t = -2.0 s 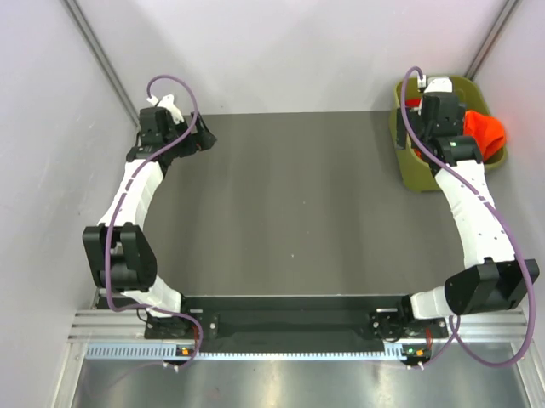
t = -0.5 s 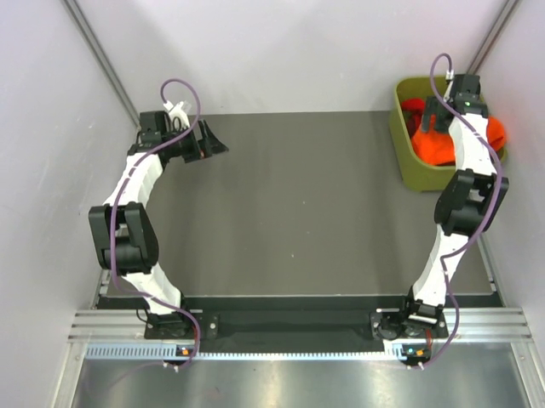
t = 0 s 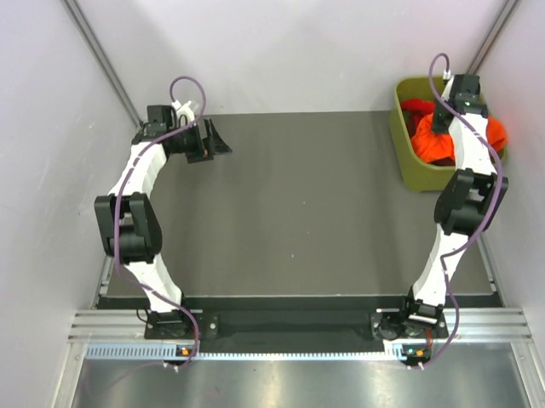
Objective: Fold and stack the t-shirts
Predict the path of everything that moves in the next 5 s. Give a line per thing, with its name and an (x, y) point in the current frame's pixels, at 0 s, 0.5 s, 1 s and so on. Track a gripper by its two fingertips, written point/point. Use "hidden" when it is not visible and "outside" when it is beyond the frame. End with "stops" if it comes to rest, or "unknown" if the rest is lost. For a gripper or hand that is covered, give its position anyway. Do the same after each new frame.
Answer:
orange t-shirt: (456, 136) (372, 126) (298, 144) (300, 199) (300, 199) (300, 199) (300, 198) (302, 196) (303, 194) (302, 193) (294, 191)
robot's left gripper: (214, 157)/(231, 151) (200, 154)/(219, 147) (181, 157)/(197, 143) (192, 178)/(209, 165) (207, 197)/(222, 187) (205, 196)/(221, 186) (207, 195)/(222, 185) (225, 203)/(236, 193) (254, 200)/(264, 191) (261, 189)/(263, 187) (262, 190)/(262, 190)
robot's right gripper: (436, 131)/(437, 131) (415, 58)/(415, 58) (321, 108)/(327, 104) (342, 156)/(365, 143) (273, 199)/(284, 184) (270, 203)/(277, 192) (272, 201)/(278, 190) (280, 186)/(281, 186) (284, 182)/(284, 182) stops

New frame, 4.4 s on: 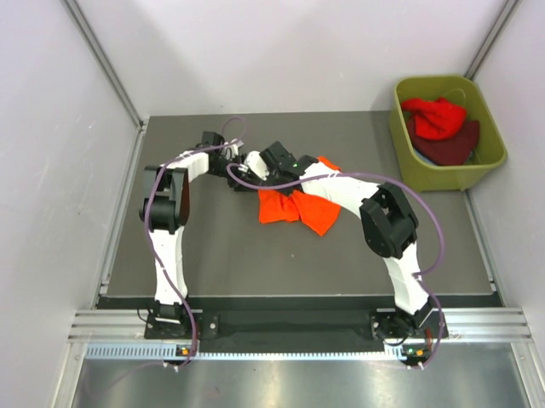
orange t-shirt: (303, 194) (296, 191) (288, 189) (284, 190) (303, 213) (310, 219) (310, 219) (310, 219) (310, 219) (310, 218) (308, 214)
robot's left gripper: (259, 189)/(264, 185) (263, 190)/(263, 190) (237, 168)/(237, 168) (223, 157)/(223, 157) (216, 166)/(216, 166) (223, 181)/(223, 181) (223, 180)/(223, 180) (223, 180)/(223, 180) (223, 180)/(223, 180) (223, 180)/(223, 180) (220, 164)/(220, 164)
robot's right gripper: (285, 186)/(285, 186) (285, 186)/(285, 185) (292, 167)/(292, 167) (324, 142)/(324, 142) (370, 184)/(384, 172) (315, 197)/(322, 182) (313, 239)/(314, 225) (322, 251)/(323, 234) (326, 249)/(326, 234) (325, 228)/(325, 227) (328, 167)/(328, 166)

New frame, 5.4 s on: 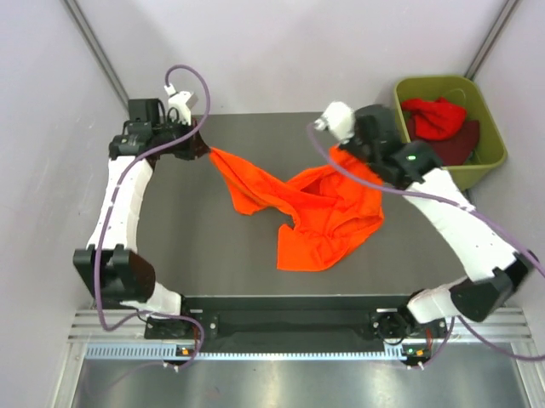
orange t-shirt: (308, 205) (325, 208) (349, 268) (324, 236) (308, 230) (305, 235) (305, 235) (304, 234) (299, 226) (300, 222) (303, 232)
robot's left gripper: (210, 150)/(210, 150) (174, 160)/(174, 160) (179, 208)/(179, 208) (198, 184)/(198, 184) (212, 217)/(216, 218) (222, 193)/(230, 192) (227, 187)/(235, 186) (234, 213)/(237, 212) (235, 181)/(235, 181) (234, 204)/(240, 206) (233, 186)/(251, 186)
robot's right gripper: (369, 141)/(369, 141) (435, 158)/(435, 157) (458, 171)/(458, 171) (372, 141)/(372, 141) (359, 164)/(359, 164) (354, 176)/(354, 176) (353, 177)/(353, 177) (351, 179)/(351, 178) (350, 163)/(350, 163) (362, 164)/(362, 163) (360, 168)/(360, 168)

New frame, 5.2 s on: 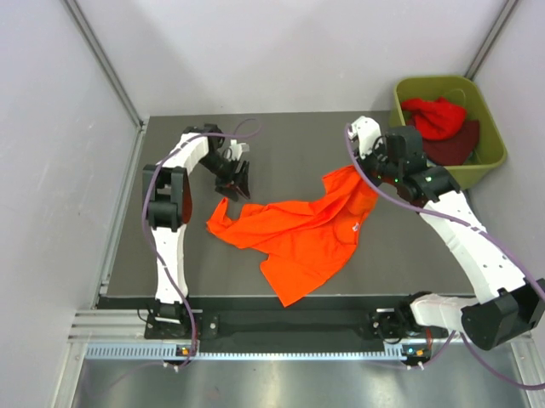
orange t-shirt: (303, 232) (304, 233) (305, 229) (311, 207) (326, 200) (356, 215) (319, 225) (286, 215) (281, 189) (291, 178) (329, 185)
robot's left gripper: (238, 200)/(250, 198) (243, 205)/(250, 203) (247, 206)/(247, 206) (240, 164)/(240, 164) (211, 134)/(211, 134) (184, 162)/(184, 162) (194, 162)/(194, 162) (203, 155)/(203, 155) (206, 127)/(206, 127) (199, 108)/(199, 108) (183, 135)/(183, 135)
robot's right gripper: (361, 168)/(361, 168) (364, 173)/(364, 173) (365, 174)/(365, 174) (381, 146)/(382, 146) (406, 124)/(406, 124) (464, 144)/(464, 144) (444, 141)/(444, 141) (356, 125)/(356, 125) (345, 112)/(345, 112) (368, 89)/(368, 89) (430, 138)/(431, 138)

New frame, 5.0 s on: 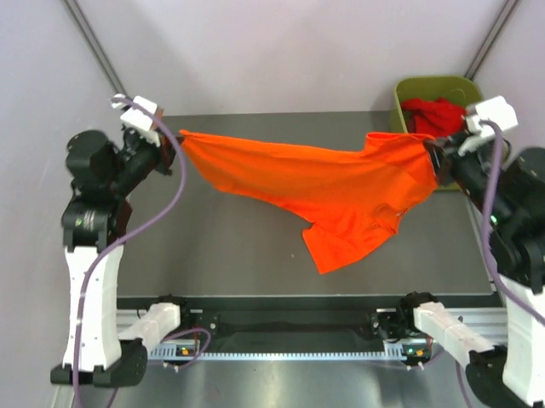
orange t-shirt: (329, 185) (326, 211) (300, 232) (305, 200) (297, 182) (295, 180) (295, 186) (296, 193) stops
robot's left gripper: (183, 135)/(183, 135) (174, 138)/(174, 138) (211, 163)/(211, 163) (215, 146)/(215, 146) (205, 118)/(205, 118) (206, 122)/(206, 122) (212, 136)/(212, 136) (214, 151)/(214, 151) (209, 158)/(209, 158) (211, 158)/(211, 158) (208, 171)/(214, 173)
robot's right gripper: (430, 138)/(431, 138) (478, 139)/(479, 139) (373, 139)/(373, 139) (358, 105)/(358, 105) (350, 90)/(350, 90) (352, 121)/(352, 121) (363, 131)/(363, 131) (359, 145)/(359, 145) (358, 152)/(358, 152) (357, 155)/(357, 155) (355, 164)/(357, 163)

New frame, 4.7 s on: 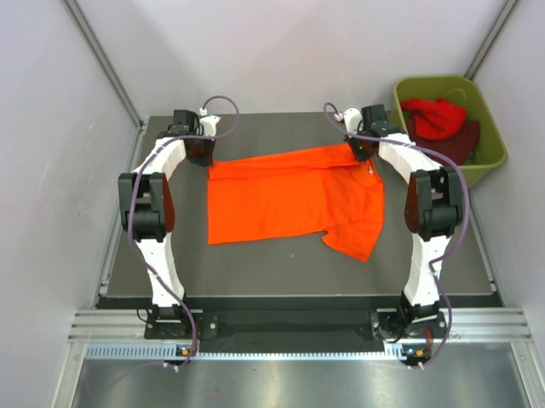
robot's left gripper: (212, 165)/(212, 165) (197, 162)/(212, 166) (221, 149)/(231, 151) (231, 155)/(241, 157) (230, 152)/(242, 153) (209, 165)/(218, 166) (210, 169)/(219, 169) (208, 163)/(216, 164) (214, 167)/(215, 167) (213, 152)/(216, 152) (215, 153)/(222, 153)
robot's right gripper: (357, 157)/(357, 157) (356, 171)/(361, 167) (345, 146)/(350, 143) (340, 171)/(345, 168) (332, 184)/(337, 180) (331, 183)/(335, 180) (329, 180)/(334, 176) (329, 182)/(333, 179) (331, 180)/(335, 176) (334, 176)/(338, 173) (338, 172)/(342, 169)

